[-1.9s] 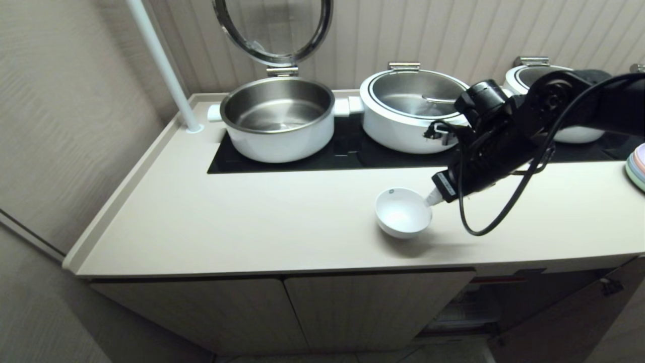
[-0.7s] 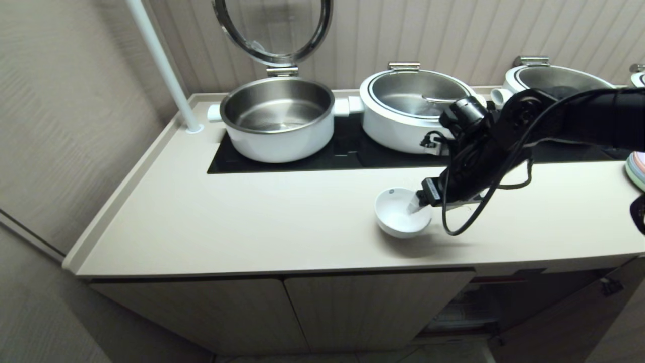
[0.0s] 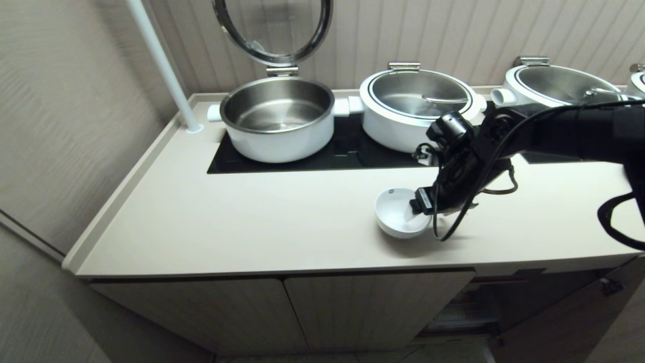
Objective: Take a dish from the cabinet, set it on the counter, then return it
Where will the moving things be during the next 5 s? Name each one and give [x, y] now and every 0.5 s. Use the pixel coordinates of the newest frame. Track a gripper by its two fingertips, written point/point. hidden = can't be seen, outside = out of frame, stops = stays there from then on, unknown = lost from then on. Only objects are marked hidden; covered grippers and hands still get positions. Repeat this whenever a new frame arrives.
small white bowl: [403, 213] [403, 213] [403, 213] [403, 213] [401, 213] [397, 211] [397, 211] [397, 209] [400, 206] [409, 205] [426, 213]
robot's right gripper: [406, 220]/[446, 212] [402, 220]/[441, 211] [396, 217]/[434, 208] [394, 218]/[433, 209] [403, 217]/[425, 212] [411, 214]/[417, 213] [412, 215]/[417, 213] [414, 211]/[418, 211] [418, 208]/[422, 208] [428, 209]/[432, 210] [445, 214]/[450, 215]

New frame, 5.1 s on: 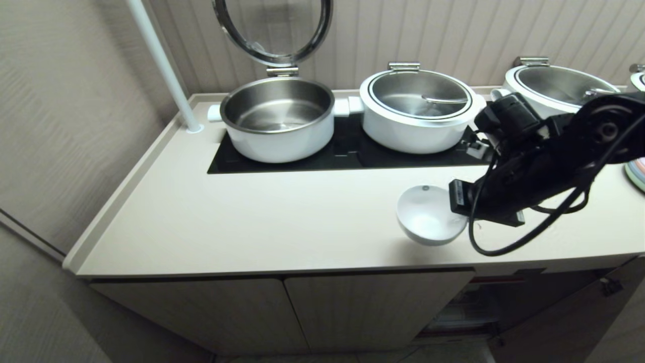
small white bowl: [431, 215] [458, 256] [495, 307] [523, 342] [530, 349] [537, 356] [542, 361] [540, 360] [539, 360] stops
robot's right gripper: [450, 220]/[456, 221] [475, 257]/[481, 258] [512, 306]/[518, 307] [541, 350]/[547, 349] outside outside outside outside stops

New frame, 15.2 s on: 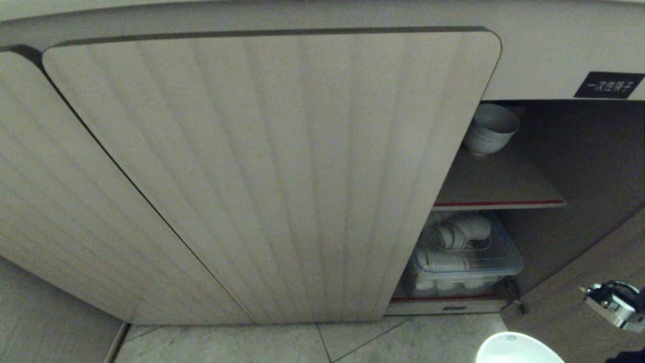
small white bowl: [518, 353] [515, 327] [513, 302] [509, 277] [499, 254] [491, 232] [487, 216] [486, 206] [490, 197] [487, 191] [482, 185]
robot's right gripper: outside [539, 352]/[546, 354] [530, 316]/[536, 319] [525, 287]/[531, 290] [512, 261]/[517, 265] [506, 250]/[511, 254] [501, 235]/[505, 239] [499, 223]/[502, 227] [504, 215]/[508, 219] [501, 206]/[504, 209] [496, 201]/[499, 205]

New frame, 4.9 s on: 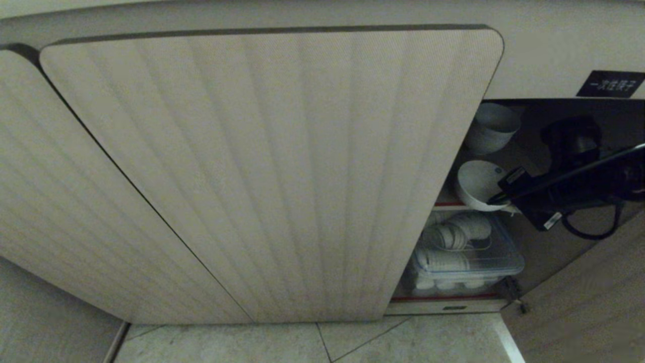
small white bowl: [483, 186] [480, 182] [480, 184] [479, 181] [478, 175] [477, 175] [476, 173] [472, 170] [470, 172] stops
robot's right gripper: [497, 202]/[500, 206] [494, 199]/[498, 202] [495, 200]/[499, 204] [494, 197]/[497, 200] [493, 191]/[496, 195] [492, 191]/[495, 195] [489, 190]/[493, 193] [484, 185]/[486, 188] [482, 188]/[485, 191] stops

